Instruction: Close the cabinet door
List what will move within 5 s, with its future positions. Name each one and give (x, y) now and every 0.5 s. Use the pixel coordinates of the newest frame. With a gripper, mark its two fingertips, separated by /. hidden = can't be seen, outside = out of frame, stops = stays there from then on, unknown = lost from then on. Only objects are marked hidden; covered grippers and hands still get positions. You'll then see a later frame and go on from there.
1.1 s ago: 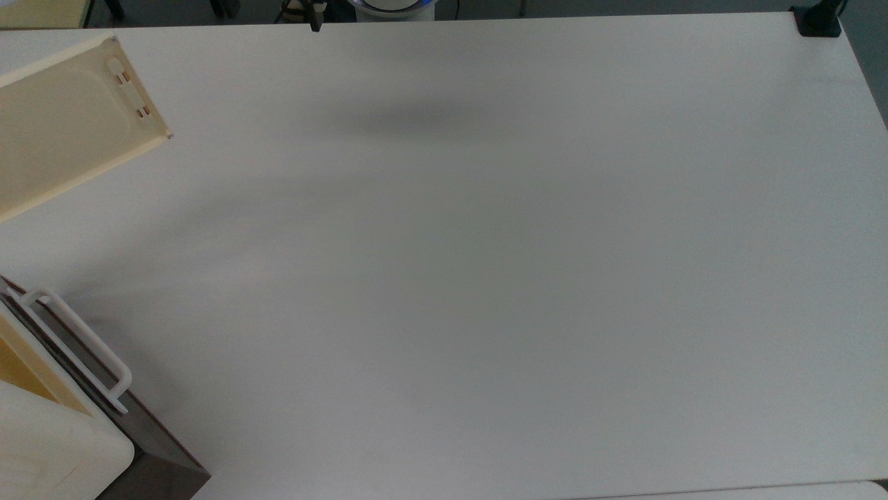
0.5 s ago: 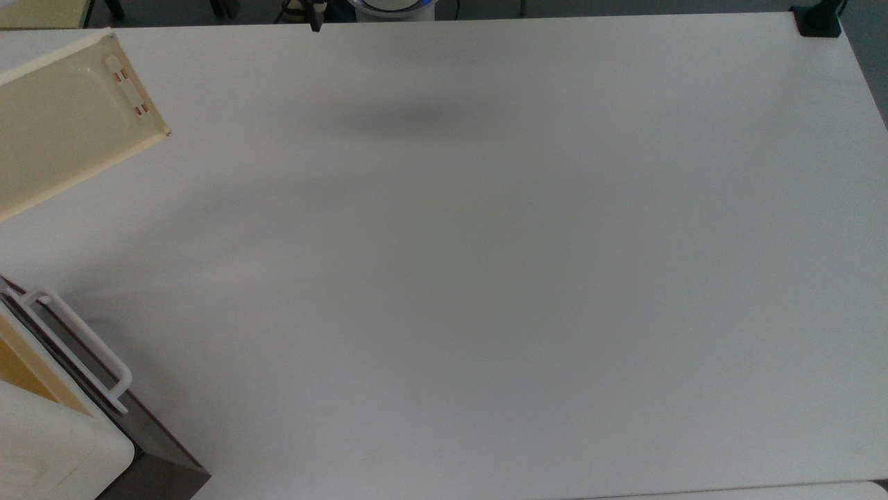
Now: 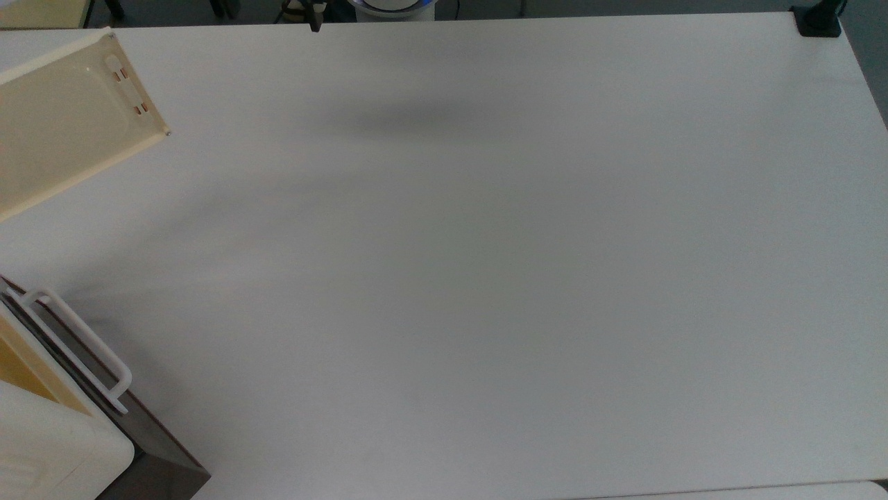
cream cabinet door: (68, 121) (68, 121) (68, 121) (69, 122) (74, 137) (76, 196) (70, 269) (51, 331) (34, 357) stops
gripper: (240, 15)/(315, 26) (261, 26)/(294, 30) (209, 32)/(223, 30) (104, 63)/(118, 60) (77, 135)/(92, 134) (65, 179)/(80, 180) (57, 251)/(71, 255) (34, 293)/(48, 298) (2, 315)/(15, 321) (2, 336)/(14, 342) (31, 330)/(44, 335)

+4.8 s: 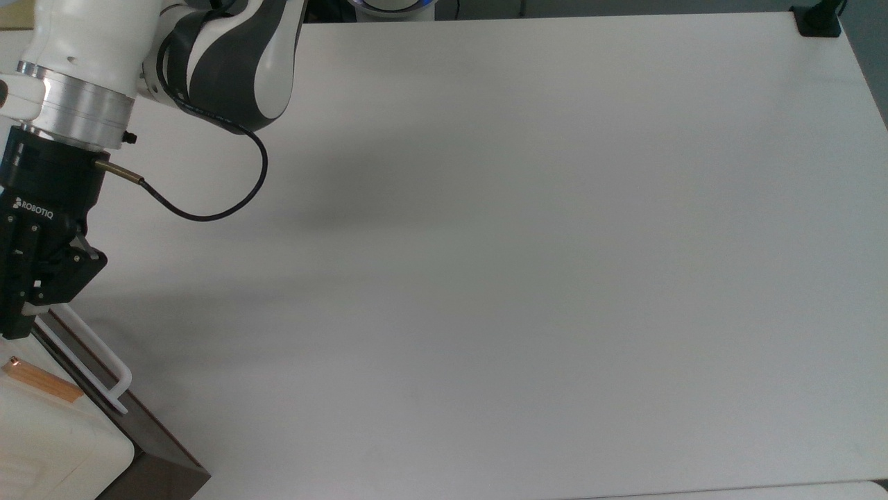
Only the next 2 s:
gripper: (3, 333)/(15, 339) (169, 272)/(183, 275) (298, 111)/(344, 118) (296, 47)/(369, 56) (291, 46)/(364, 56)

